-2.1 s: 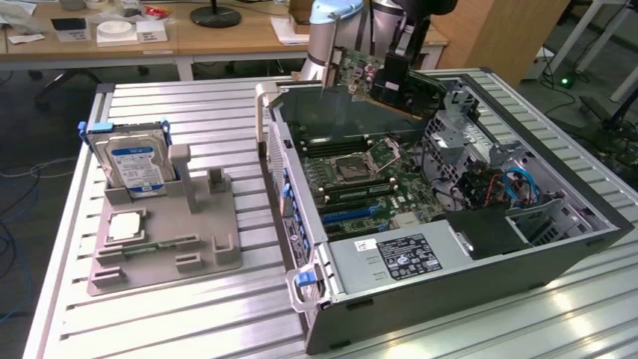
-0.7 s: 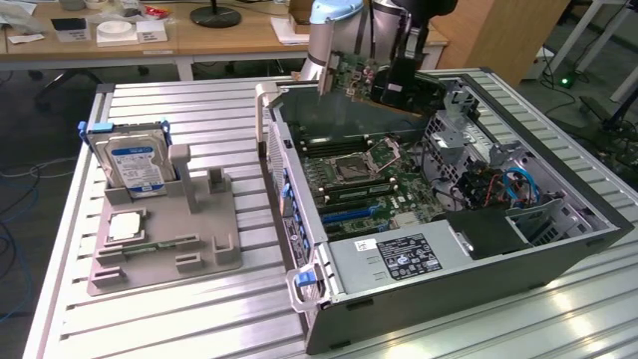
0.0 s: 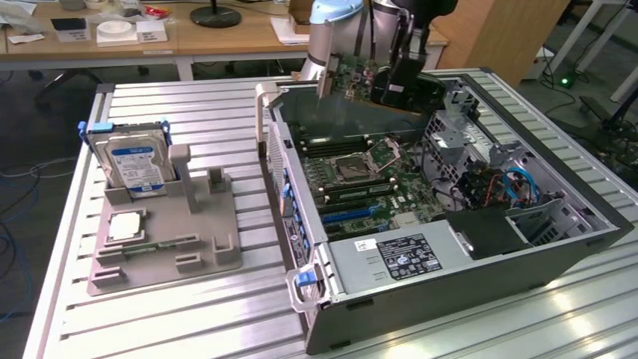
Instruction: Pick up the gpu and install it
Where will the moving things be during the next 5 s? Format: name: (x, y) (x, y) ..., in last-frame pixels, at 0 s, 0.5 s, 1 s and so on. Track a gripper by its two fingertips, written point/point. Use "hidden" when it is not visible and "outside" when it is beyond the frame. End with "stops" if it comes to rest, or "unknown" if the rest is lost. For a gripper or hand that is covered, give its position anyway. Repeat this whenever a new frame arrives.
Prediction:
graphics card: (382, 84) (382, 84) (382, 85) (382, 86) (383, 87) (384, 87) (384, 88) (384, 89) (385, 91) (384, 94) (384, 97)

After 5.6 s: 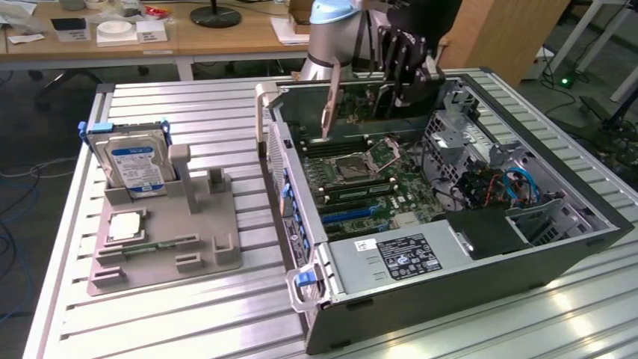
graphics card: (383, 100) (381, 104) (379, 109) (377, 115) (375, 120) (374, 124) (372, 129) (371, 133) (369, 137) (366, 142) (364, 146)
gripper: (387, 108)/(392, 116) (386, 111)/(391, 120) (385, 116)/(390, 125) (383, 121)/(388, 130) (382, 126)/(387, 134) (380, 130)/(385, 138) (379, 135)/(384, 143) (379, 138)/(383, 146) (376, 143)/(380, 151) (372, 146)/(376, 155) (371, 150)/(375, 158)

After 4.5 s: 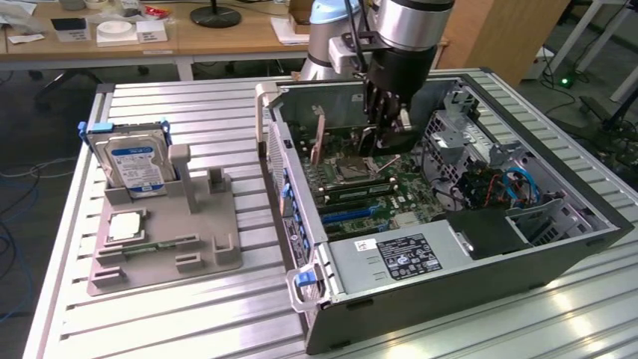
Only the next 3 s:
graphics card: (366, 142) (364, 146) (363, 150) (363, 154) (363, 157) (363, 161) (363, 165)
gripper: (372, 146)/(376, 155) (371, 150)/(375, 158) (369, 154)/(373, 163) (370, 158)/(374, 166) (371, 161)/(374, 170) (371, 165)/(375, 173) (370, 168)/(374, 176)

